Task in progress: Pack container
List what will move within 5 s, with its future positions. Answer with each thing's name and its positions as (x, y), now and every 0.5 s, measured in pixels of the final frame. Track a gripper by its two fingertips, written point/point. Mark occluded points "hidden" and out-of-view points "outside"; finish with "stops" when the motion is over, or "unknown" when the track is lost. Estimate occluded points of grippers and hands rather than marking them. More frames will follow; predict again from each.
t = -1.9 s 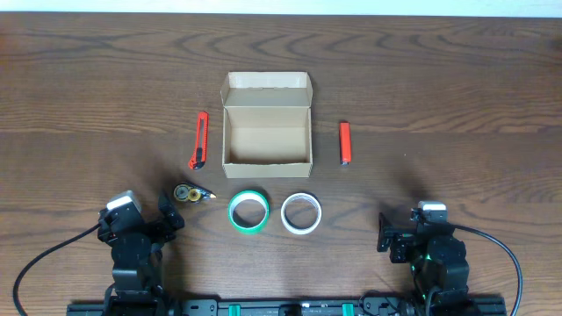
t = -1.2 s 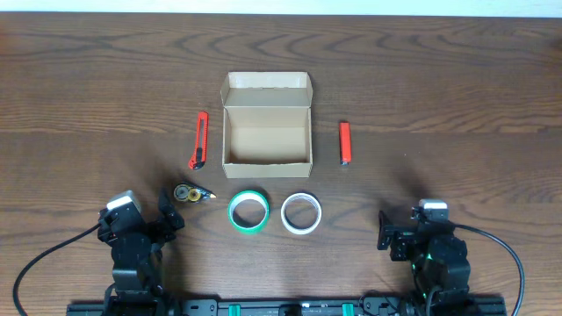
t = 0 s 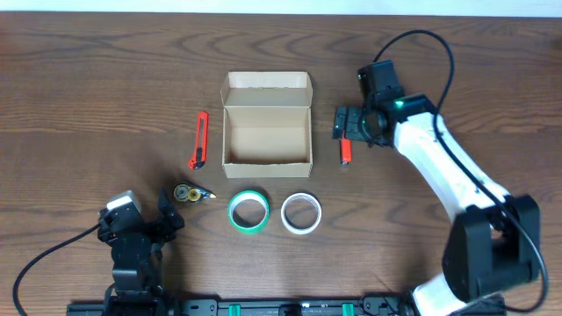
small red stapler: (345, 143) (345, 143) (345, 143) (346, 143) (347, 142) (342, 125) (300, 117) (283, 126) (275, 138) (271, 135) (270, 133)
robot's right gripper: (339, 127)/(379, 133) (332, 141)/(370, 146) (331, 148)/(361, 149) (341, 148)/(347, 148) (342, 150)/(347, 150) (340, 126)/(345, 125) (292, 121)/(297, 119) (275, 137)/(278, 132) (273, 142)/(277, 135) (269, 140)/(275, 129) (258, 127)/(280, 99)

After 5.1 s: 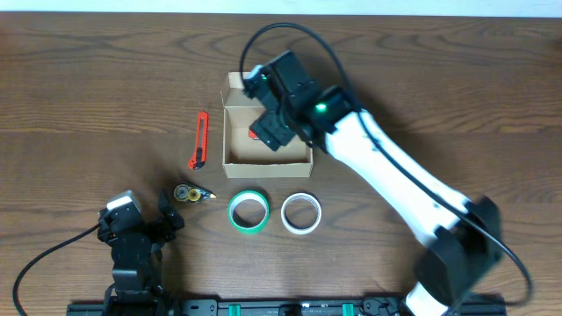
white tape roll: (301, 213) (301, 213) (301, 213) (301, 213) (301, 213) (307, 216) (310, 200) (295, 137) (283, 128) (278, 139) (273, 146)
robot's right gripper: (261, 129)/(289, 99) (313, 178)/(359, 164) (314, 204)/(356, 212) (311, 212)/(341, 220) (317, 214)/(332, 218) (324, 218)/(324, 218) (343, 230)/(343, 230) (319, 122)/(319, 122) (295, 114)/(295, 114) (284, 124)/(284, 124) (278, 132)/(280, 128)

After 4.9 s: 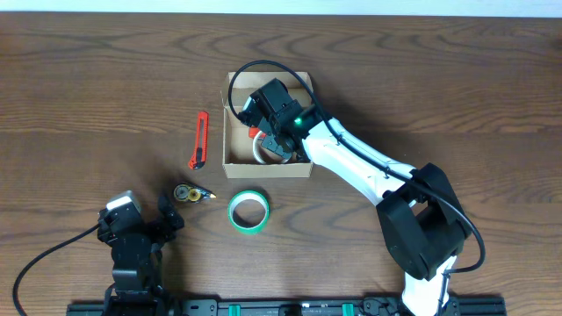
robot's left gripper: (120, 207)/(161, 191) (120, 207)/(161, 191) (120, 207)/(161, 191) (120, 207)/(161, 191) (119, 207)/(161, 191) (119, 207)/(161, 191) (119, 207)/(161, 191) (119, 207)/(161, 191) (120, 207)/(162, 191) (117, 137)/(163, 122) (136, 115)/(179, 104)
robot's right gripper: (279, 130)/(279, 130) (274, 135)/(280, 123) (267, 131)/(301, 91) (305, 159)/(349, 126) (351, 199)/(400, 173) stops

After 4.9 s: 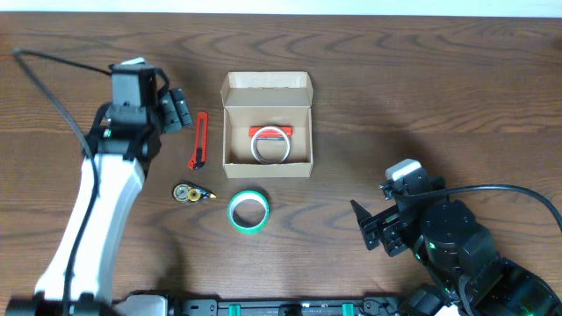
red utility knife: (199, 140) (199, 140) (199, 140) (199, 140) (199, 140) (199, 140) (196, 140) (192, 134) (188, 126) (186, 121) hidden
robot's left gripper: (132, 113)/(176, 101) (160, 130)/(199, 122) (170, 138)/(208, 133) (171, 137)/(209, 135) (176, 148)/(212, 146) (189, 150)/(204, 149) (192, 148)/(200, 147) (191, 146)/(198, 144) (185, 134)/(193, 132) (184, 122)/(193, 120) (220, 123)/(229, 122)

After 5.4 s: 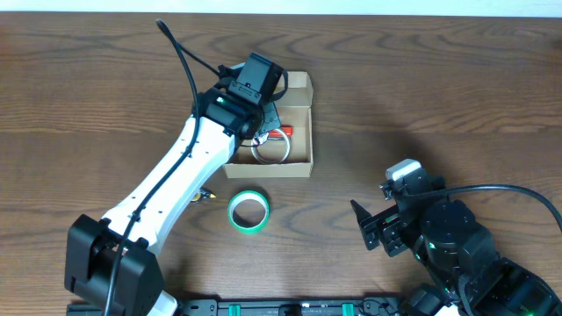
robot's left gripper: (251, 119)/(260, 117) (257, 122)/(263, 116) (268, 132)/(271, 124) (269, 133)/(271, 123) (271, 141)/(274, 124) (270, 146)/(277, 118) (190, 196)/(201, 149) (187, 223)/(182, 181) (188, 217)/(187, 179) (183, 219)/(185, 180) (183, 216)/(186, 180)

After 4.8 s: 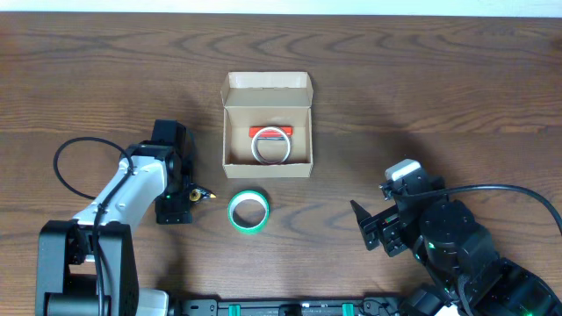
black and yellow correction tape dispenser: (193, 193) (193, 193) (192, 196) (192, 195) (189, 191) (188, 187) (183, 172) (179, 146) hidden (193, 124) (195, 122)
robot's left gripper: (181, 218)/(183, 181) (187, 215)/(191, 184) (189, 207)/(192, 191) (190, 205)/(192, 190) (189, 202)/(191, 187) (188, 200)/(190, 185) (182, 183)/(185, 168) (180, 148)/(185, 131) (221, 123)/(232, 103) (192, 127)/(200, 95) (184, 130)/(191, 102)

